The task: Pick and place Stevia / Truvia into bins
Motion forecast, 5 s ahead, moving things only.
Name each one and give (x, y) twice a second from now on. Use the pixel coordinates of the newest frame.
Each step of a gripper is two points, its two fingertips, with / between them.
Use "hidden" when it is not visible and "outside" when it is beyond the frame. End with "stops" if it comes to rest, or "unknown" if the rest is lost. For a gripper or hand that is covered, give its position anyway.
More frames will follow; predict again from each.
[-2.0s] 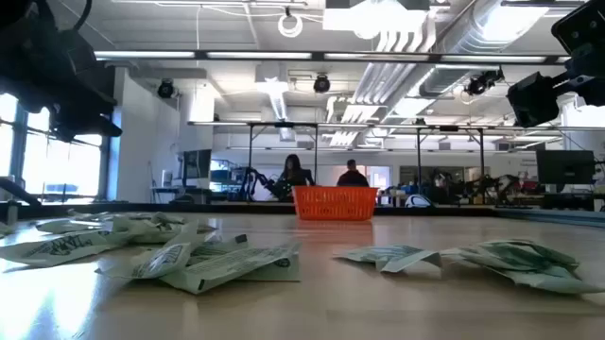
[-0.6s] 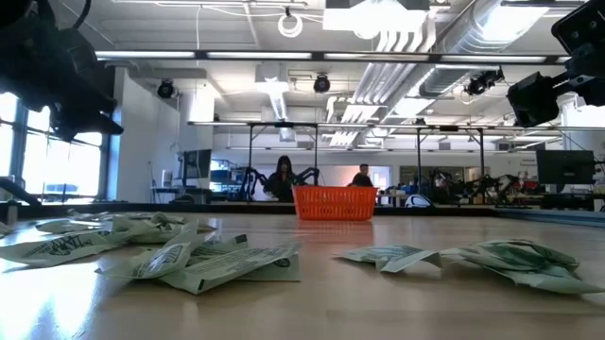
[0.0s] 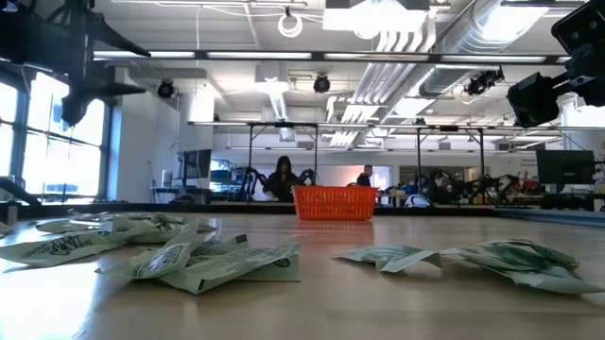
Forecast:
pale green sweetener packet: hidden hidden hidden hidden hidden hidden hidden hidden (421, 166) (350, 175) hidden
robot's left gripper: (145, 90)/(151, 52) (147, 85)/(152, 48) (141, 84)/(147, 41) (125, 82)/(123, 31) (120, 86)/(119, 35) (114, 91)/(113, 40) (112, 96)/(112, 46) (115, 97)/(116, 48) (117, 99)/(119, 50) (125, 102)/(130, 56) (127, 103)/(133, 58)
robot's right gripper: (575, 65)/(510, 98) (470, 75)/(475, 108) (489, 3)/(479, 49) (425, 28)/(428, 78) (596, 129)/(581, 169) outside outside outside (381, 143)/(381, 143) (341, 183)/(344, 184) (334, 199)/(343, 203)

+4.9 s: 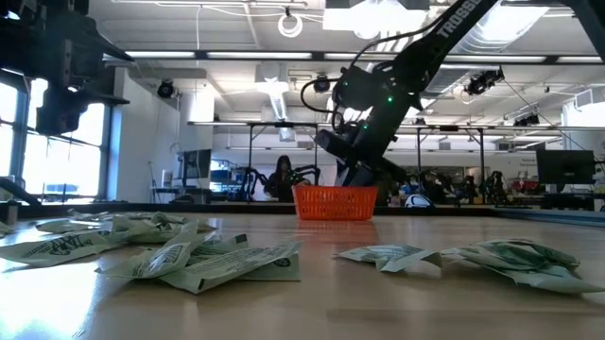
pale green sweetener packet: (535, 261) (535, 261) (535, 261) (535, 261) (536, 261) (541, 261) (547, 260) (554, 259) (561, 258) (565, 259) (568, 261)
pale green sweetener packet: (546, 279) (546, 279) (546, 279) (546, 279) (545, 279) (541, 279) (533, 277) (523, 275) (513, 273) (510, 272) (508, 274)
pale green sweetener packet: (390, 258) (390, 258) (390, 258) (390, 258) (390, 258) (388, 256) (385, 256) (382, 255) stops
robot's right gripper: (332, 197)/(341, 201) (337, 204)/(346, 208) (382, 145)/(384, 152) (550, 168)/(500, 195) (576, 220)/(489, 222) (603, 247)/(520, 247) (589, 244)/(543, 247) (572, 209)/(562, 210) (554, 234)/(472, 231) (551, 250)/(491, 240) (569, 282)/(534, 273)

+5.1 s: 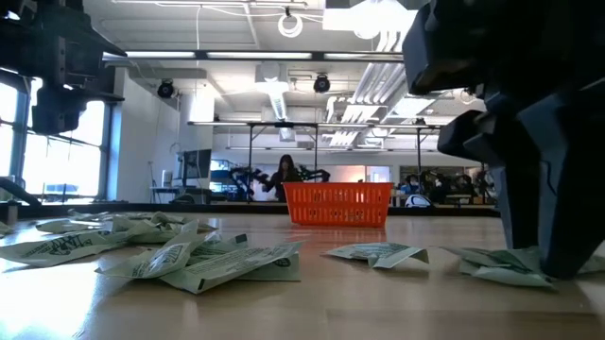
pale green sweetener packet: (539, 259) (546, 187) (413, 158) hidden hidden hidden hidden hidden hidden hidden hidden
pale green sweetener packet: (487, 257) (499, 255) stops
robot's left gripper: (121, 100)/(124, 53) (121, 100)/(125, 53) (120, 100)/(124, 52) (129, 103)/(133, 59) (101, 136)/(121, 118) (136, 173)/(162, 166) (130, 203)/(155, 201) (125, 218)/(139, 220) (177, 186)/(179, 186) (286, 129)/(288, 126) (298, 154)/(307, 138)
robot's right gripper: (568, 281)/(539, 274) (520, 184)/(519, 184) (366, 140)/(366, 140) (336, 177)/(342, 178) (354, 169)/(372, 171) (355, 171)/(379, 173) (341, 168)/(366, 170) (342, 168)/(367, 171) (349, 122)/(370, 123) (430, 105)/(452, 103) (496, 92)/(499, 97)

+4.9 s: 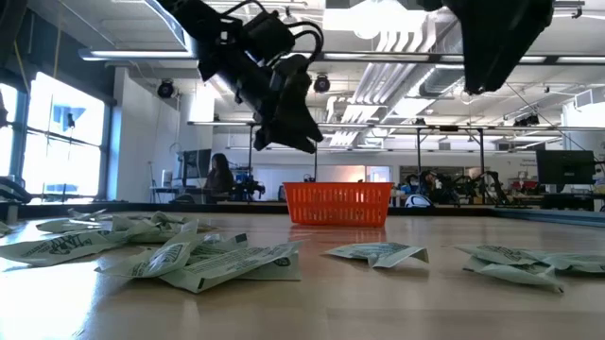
pale green sweetener packet: (569, 263) (573, 256) (577, 248) (581, 241) (473, 198) (364, 156) hidden hidden hidden hidden hidden
pale green sweetener packet: (140, 218) (140, 218) (140, 218) (140, 218) (140, 218) (140, 218) (140, 218) (140, 218) (141, 219) (142, 219) (232, 159)
robot's left gripper: (312, 153)/(321, 140) (227, 128)/(232, 115) (216, 102)/(222, 90) (223, 98)/(230, 87) (244, 110)/(250, 99) (164, 113)/(171, 108) (123, 155)/(131, 154) (130, 198)/(138, 201) (139, 214)/(144, 219) (142, 222)/(143, 224) (209, 180)/(210, 180)
robot's right gripper: (479, 89)/(494, 92) outside/(581, 199) outside/(586, 274) outside (448, 129)/(448, 129) (366, 168)/(367, 168) (344, 165)/(365, 173) (343, 160)/(365, 172) (345, 161)/(366, 172) (346, 161)/(367, 172) (358, 106)/(377, 109)

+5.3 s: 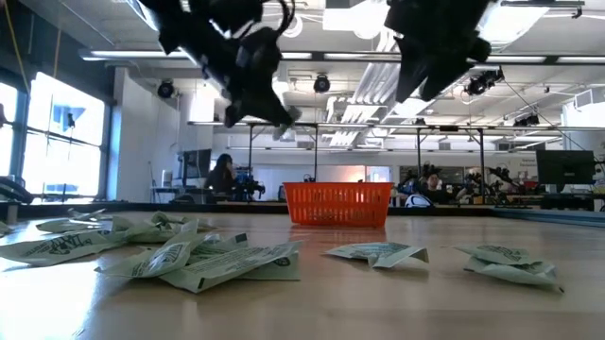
pale green sweetener packet: (88, 215) (88, 215) (88, 215) (88, 215) (88, 215) (88, 215) (88, 215) (88, 215) (91, 215) (140, 191) (251, 134)
robot's left gripper: (290, 127)/(291, 125) (318, 168)/(328, 162) (189, 165)/(204, 167) (99, 182)/(121, 189) (74, 182)/(106, 182) (53, 210)/(87, 207) (84, 206)/(112, 199) (69, 212)/(98, 205) (70, 218)/(84, 215) (145, 198)/(149, 195) (254, 140)/(257, 136)
robot's right gripper: (400, 100)/(422, 102) (404, 98)/(428, 101) (395, 119)/(419, 120) (369, 130)/(393, 134) (354, 127)/(384, 135) (353, 128)/(382, 137) (353, 127)/(383, 136) (355, 130)/(384, 138) (355, 131)/(384, 139) (357, 133)/(382, 138) (390, 137)/(400, 144)

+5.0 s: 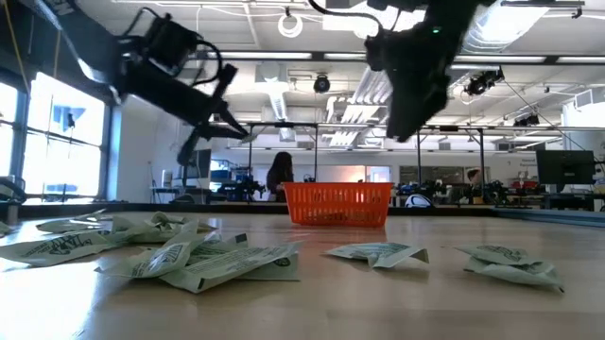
pale green sweetener packet: (499, 255) (499, 255) (499, 255) (499, 255) (446, 216) (392, 177) (349, 145) (350, 151) (382, 196) (406, 233) (403, 234)
pale green sweetener packet: (512, 272) (512, 272) (512, 272) (512, 272) (453, 229) (394, 186) (344, 151) (341, 157) (357, 203) (369, 240) (369, 239)
pale green sweetener packet: (251, 134) (319, 175) hidden hidden hidden hidden hidden hidden hidden hidden hidden
robot's left gripper: (254, 140)/(257, 136) (314, 168)/(322, 161) (269, 146)/(279, 138) (242, 146)/(248, 143) (229, 145)/(234, 143) (214, 154)/(219, 153) (207, 142)/(212, 141) (208, 125)/(215, 124) stops
robot's right gripper: (390, 137)/(400, 144) (443, 133)/(462, 148) (503, 215)/(446, 207) (551, 258)/(483, 250) (519, 272)/(471, 266) (460, 262)/(459, 262) (347, 126)/(347, 126) (354, 147)/(354, 147) (385, 205)/(389, 212) (425, 219)/(422, 221) (438, 247)/(437, 247)

